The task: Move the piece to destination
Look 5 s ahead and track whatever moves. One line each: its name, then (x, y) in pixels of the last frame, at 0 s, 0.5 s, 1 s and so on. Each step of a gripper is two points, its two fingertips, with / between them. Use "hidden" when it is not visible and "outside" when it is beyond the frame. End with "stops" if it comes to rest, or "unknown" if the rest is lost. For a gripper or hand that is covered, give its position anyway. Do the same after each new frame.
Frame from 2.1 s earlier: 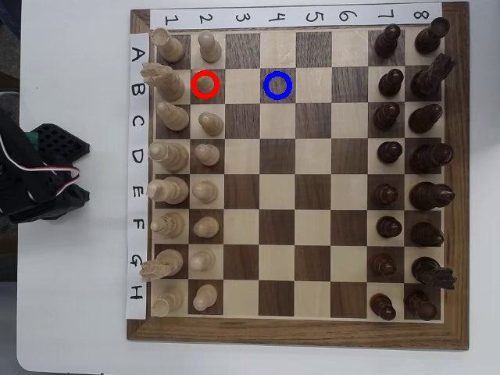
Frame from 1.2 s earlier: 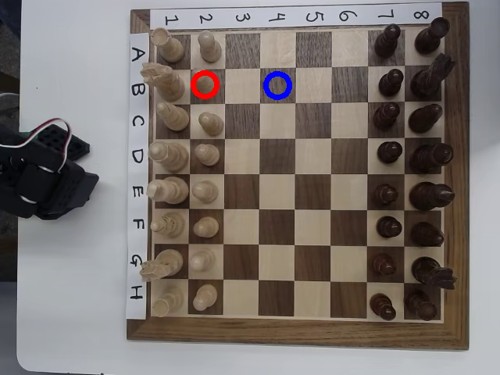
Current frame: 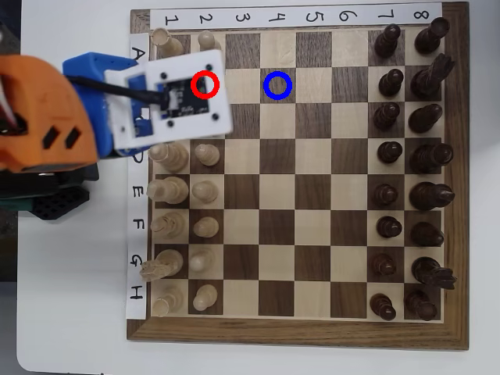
gripper: (189, 107)/(189, 107) (181, 94)/(181, 97) (176, 80)/(179, 92) (184, 76)/(189, 94) (193, 64)/(202, 90) (188, 63)/(195, 80) (193, 62)/(197, 74) (199, 53)/(205, 68) (192, 64)/(198, 77) (195, 65)/(200, 78) (196, 66)/(199, 73)

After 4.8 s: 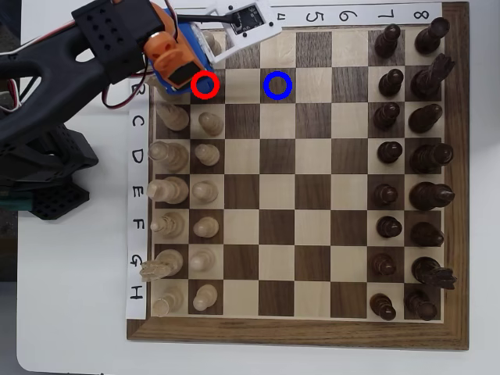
light wooden chess pawn: hidden hidden hidden hidden (225, 75) (258, 76) (277, 77) hidden hidden hidden hidden
gripper: (198, 65)/(202, 76) (198, 70)/(199, 75) (202, 76)/(204, 81) (205, 77)/(207, 83) (217, 60)/(219, 65) (251, 60)/(253, 66) (280, 65)/(281, 70) (280, 76)/(281, 82) stops

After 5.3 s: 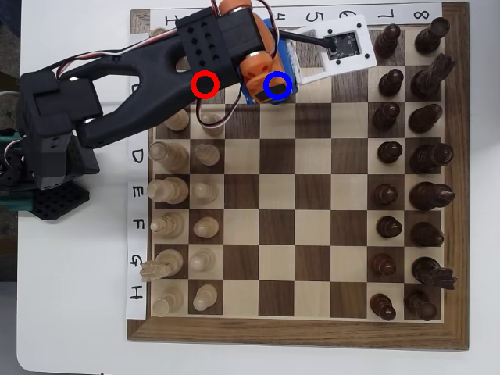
gripper: (281, 75)/(281, 81) (282, 69)/(285, 85) (281, 65)/(285, 88) (282, 59)/(287, 83) (255, 34)/(263, 64) (229, 57)/(256, 89) (204, 245)/(207, 260) outside (49, 343)/(49, 343) (46, 315)/(46, 315) (41, 307)/(41, 307)

